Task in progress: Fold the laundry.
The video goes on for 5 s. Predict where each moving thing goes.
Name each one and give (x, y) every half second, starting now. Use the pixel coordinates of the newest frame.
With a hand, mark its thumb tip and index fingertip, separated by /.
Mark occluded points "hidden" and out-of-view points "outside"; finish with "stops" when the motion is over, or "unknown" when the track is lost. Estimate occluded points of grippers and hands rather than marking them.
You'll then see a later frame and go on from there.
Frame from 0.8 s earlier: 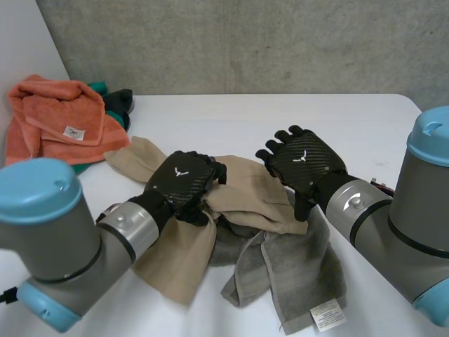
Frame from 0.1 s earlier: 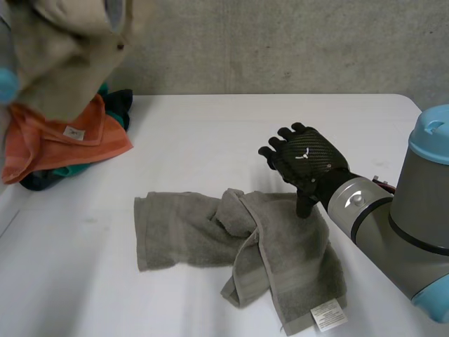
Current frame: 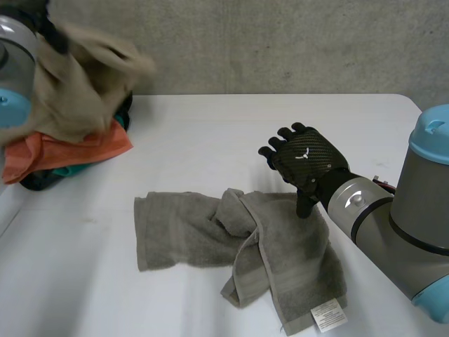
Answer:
tan shorts: (69, 86) (104, 118) stops
grey towel: (251, 246) (251, 246) (259, 224) (239, 167) (228, 210) (227, 224) (231, 195) (234, 157) (232, 163) (234, 168) (229, 163)
left black robot hand: (64, 49)/(46, 4) (161, 212)/(192, 152) (205, 185)/(223, 150) (203, 190)/(221, 160) (176, 184)/(200, 131) (188, 192)/(213, 152) (182, 207)/(206, 166) (150, 96)/(158, 73) (150, 153)/(158, 136) (154, 161)/(163, 143) (152, 142)/(159, 123)
right black robot hand: (303, 214)/(262, 152) (321, 239)/(275, 180) (305, 199)/(284, 166) (294, 137)/(278, 114) (313, 179)/(293, 129) (302, 242)/(295, 194) (273, 135)/(263, 115) (303, 93)/(292, 78) (304, 149)/(291, 131) (312, 205)/(300, 181) (289, 212)/(283, 183)

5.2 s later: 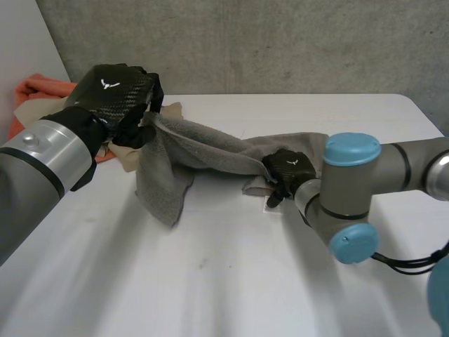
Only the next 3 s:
grey towel: (224, 160) (214, 159) (260, 178) (235, 13) (253, 148) stops
left black robot hand: (149, 134)/(155, 114) (131, 126)/(135, 106) (159, 147)/(168, 131) outside (154, 179)/(163, 161) (143, 169)/(151, 150) (143, 167)/(150, 148)
right black robot hand: (271, 204)/(268, 173) (280, 163)/(277, 149) (351, 161)/(334, 143) outside (339, 193)/(322, 176) (354, 195)/(344, 171) (356, 188)/(350, 168)

